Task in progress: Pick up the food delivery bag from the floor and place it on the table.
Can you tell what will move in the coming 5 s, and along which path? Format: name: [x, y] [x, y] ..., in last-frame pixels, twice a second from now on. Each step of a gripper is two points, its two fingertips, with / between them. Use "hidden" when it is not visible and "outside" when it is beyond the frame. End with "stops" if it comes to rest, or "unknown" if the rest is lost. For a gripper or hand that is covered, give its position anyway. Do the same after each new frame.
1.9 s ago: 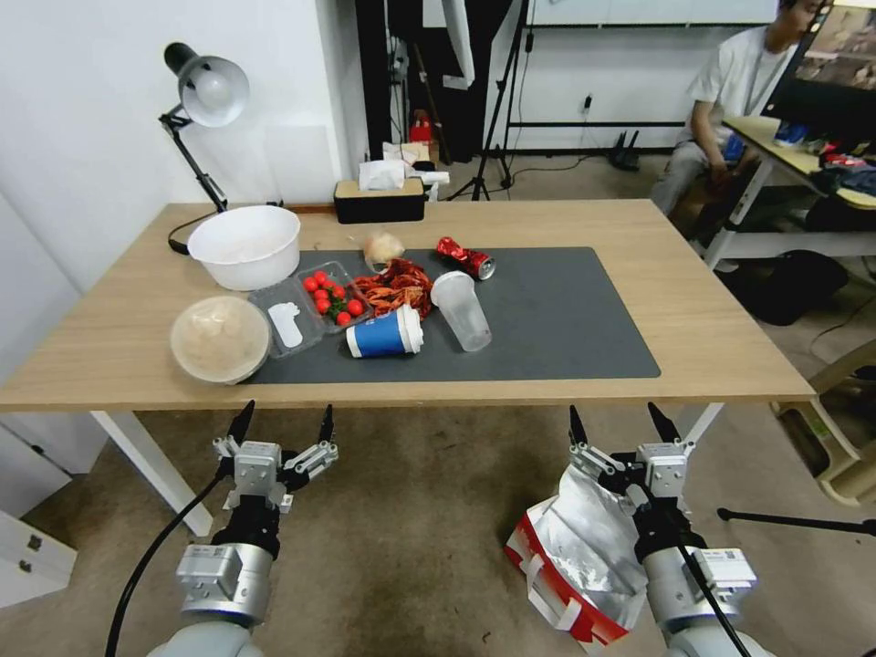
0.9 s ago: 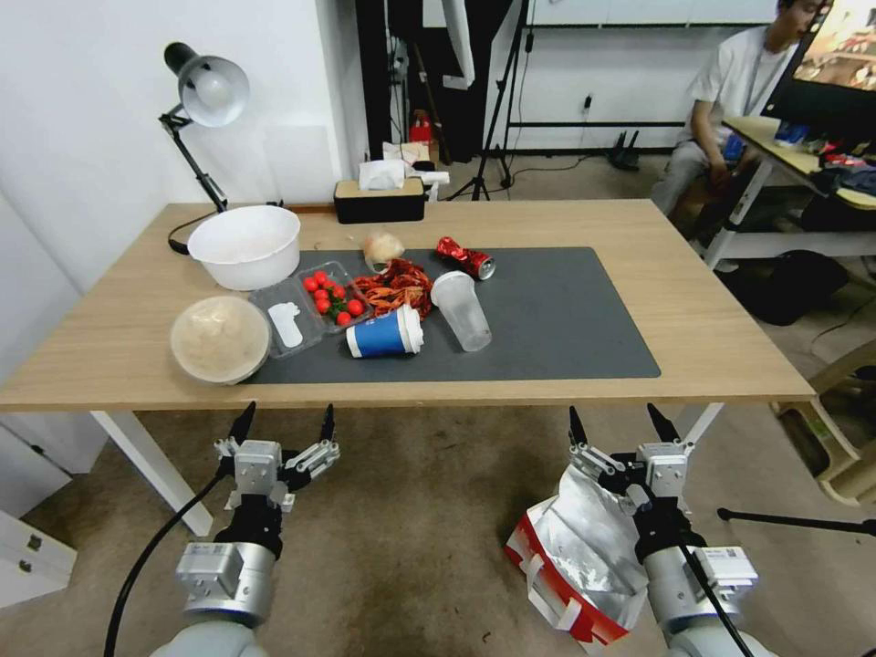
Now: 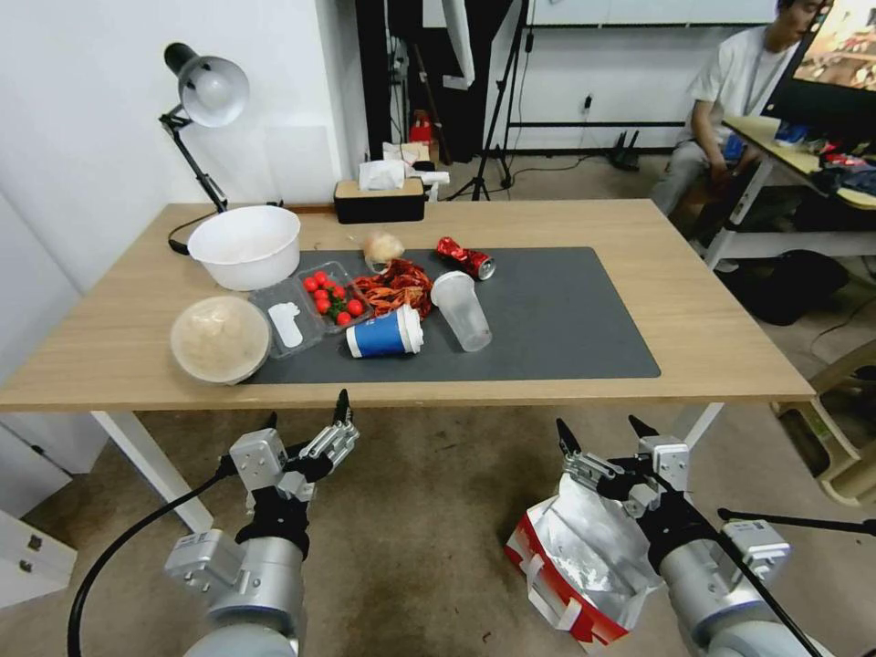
red and white food delivery bag: [582, 558] [582, 558] [585, 555] [587, 552] [589, 549] [592, 547] [595, 544] [598, 541] [602, 537] [605, 534] [609, 531]

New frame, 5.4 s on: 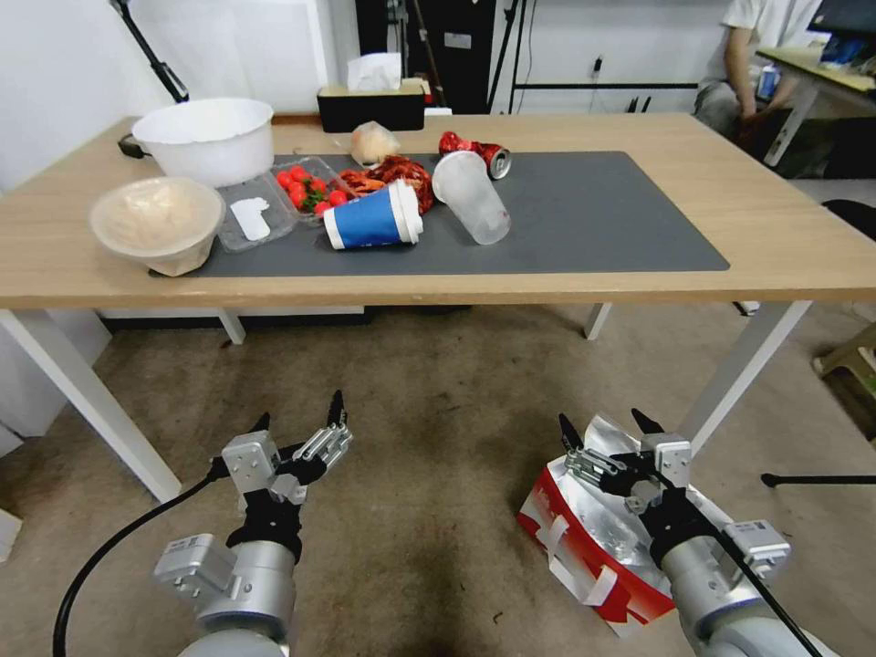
red and white food delivery bag: [612, 528] [616, 526] [620, 521] [626, 517] [630, 514] [635, 509] [641, 504] stops
robot's left gripper: [271, 414]/[340, 392] [272, 414]/[341, 393] [274, 413]/[343, 393] [274, 413]/[343, 394] [274, 413]/[343, 393] [273, 413]/[342, 393] [274, 413]/[343, 393] [275, 414]/[344, 394] [284, 403]/[354, 389] [298, 405]/[367, 393] [286, 407]/[354, 391]
robot's right gripper: [633, 411]/[563, 416] [634, 410]/[564, 415] [634, 411]/[564, 416] [637, 410]/[567, 415] [638, 410]/[568, 415] [639, 410]/[569, 415] [640, 411]/[569, 416] [639, 411]/[568, 416] [660, 383]/[591, 398] [697, 344]/[640, 371] [683, 351]/[642, 385]

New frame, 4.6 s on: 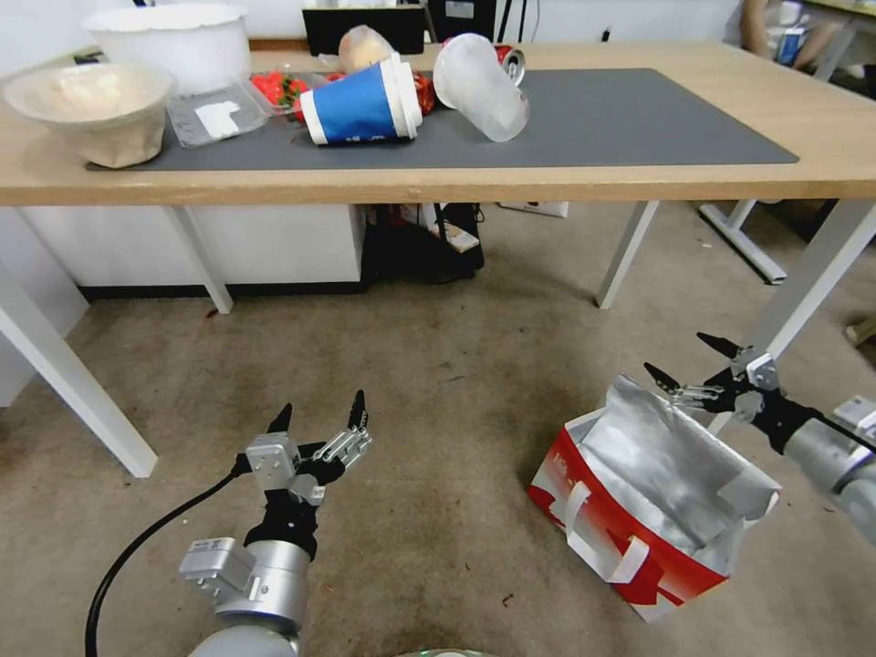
red and white food delivery bag: [645, 501] [645, 501] [645, 501] [644, 501] [642, 501] [646, 496] [633, 501] [602, 516] [585, 524] [579, 531] [583, 535]
robot's left gripper: [294, 405]/[363, 392] [284, 409]/[352, 392] [279, 411]/[346, 393] [280, 413]/[346, 395] [281, 417]/[346, 397] [276, 416]/[342, 396] [259, 414]/[325, 390] [251, 411]/[317, 386] [242, 412]/[310, 385] stops
robot's right gripper: [698, 336]/[646, 365] [673, 349]/[635, 383] [645, 377]/[614, 411] [634, 389]/[612, 416] [620, 398]/[613, 406] [607, 392]/[606, 392] [597, 376]/[597, 377] [584, 379]/[584, 379] [576, 389]/[576, 389] [578, 390]/[578, 390] [580, 395]/[580, 395]

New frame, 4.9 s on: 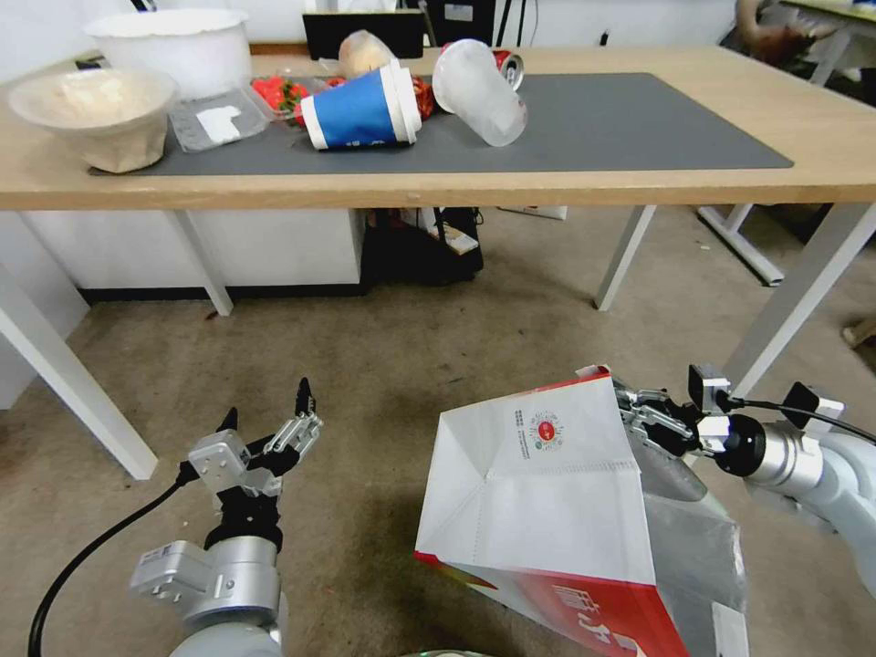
red and white food delivery bag: [583, 534] [584, 539] [585, 542] [587, 546] [590, 550] [590, 552] stops
robot's right gripper: [580, 394]/[580, 394] [579, 400]/[579, 400] [580, 403]/[580, 403] [582, 404]/[582, 405] [584, 407]/[584, 407] [584, 408]/[584, 409] [583, 411]/[583, 411] [582, 412]/[582, 412] [583, 411]/[584, 411] [584, 409]/[585, 409] [578, 413]/[578, 413]

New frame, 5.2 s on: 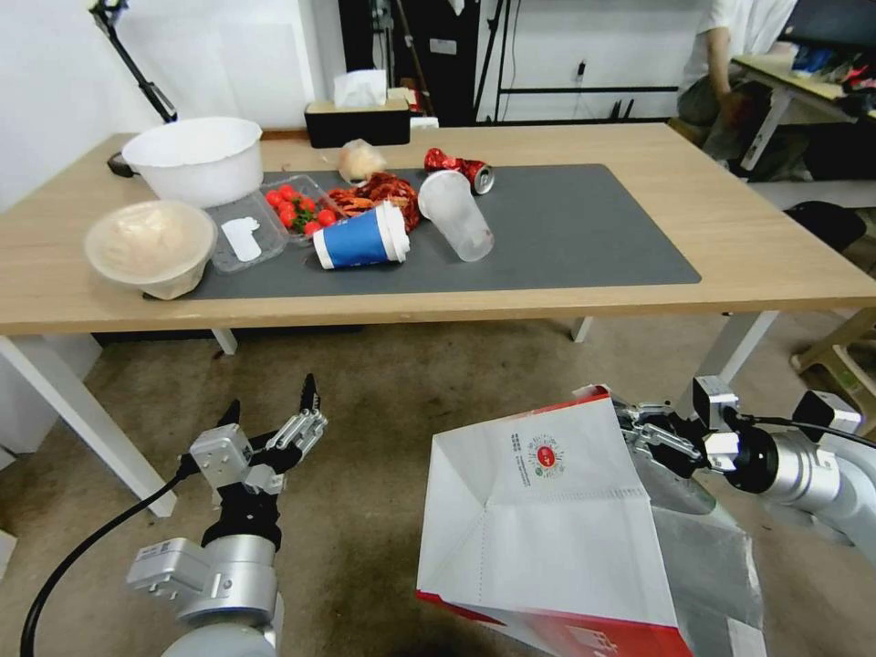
red and white food delivery bag: [590, 558] [586, 562] [586, 564] [586, 565] [587, 565] [587, 565] [587, 565] [587, 565] [587, 558] [586, 539] [586, 520]
robot's right gripper: [578, 414]/[578, 414] [577, 417]/[577, 417] [576, 419]/[577, 420] [576, 421]/[576, 421] [576, 420]/[576, 421] [576, 421]/[576, 421] [576, 421]/[576, 421] [577, 421]/[577, 421] [576, 419]/[577, 419] [576, 420]/[576, 421] [609, 371]/[609, 371]

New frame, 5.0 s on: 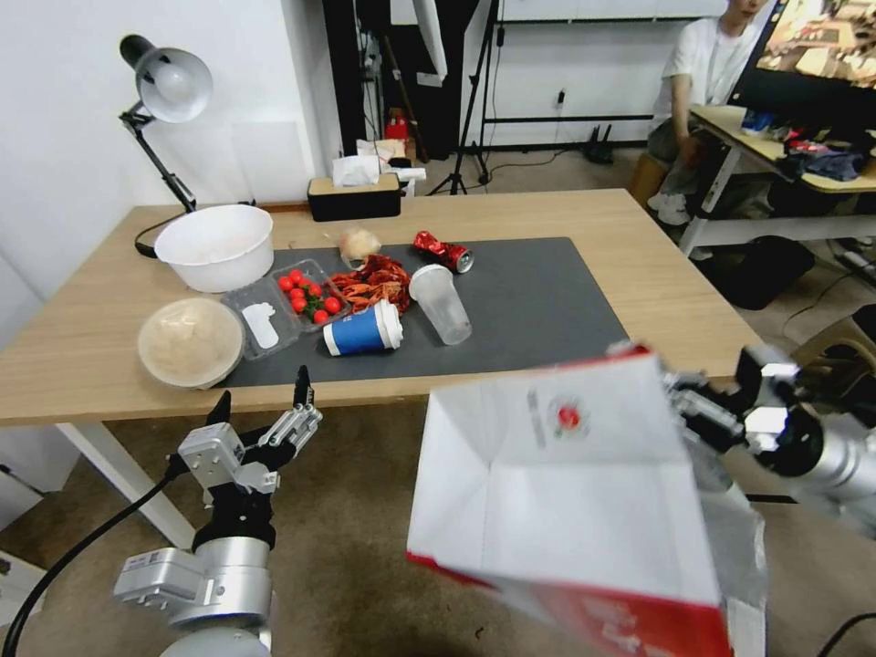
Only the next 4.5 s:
red and white food delivery bag: [586, 520] [626, 357] [644, 244] [640, 236] [635, 225] [625, 224] [615, 228] stops
robot's left gripper: [232, 392]/[305, 367] [230, 392]/[303, 367] [227, 392]/[301, 368] [228, 394]/[302, 370] [227, 396]/[302, 372] [227, 398]/[301, 373] [226, 396]/[301, 372] [234, 386]/[309, 367] [232, 392]/[309, 376] [254, 418]/[325, 410]
robot's right gripper: [609, 371]/[609, 371] [733, 152]/[733, 152] [746, 117]/[745, 117] [718, 155]/[718, 155] [710, 146]/[708, 144] [722, 135]/[698, 121] [728, 162]/[688, 145] [735, 186]/[670, 195] [698, 258]/[631, 270] [691, 380]/[626, 386]

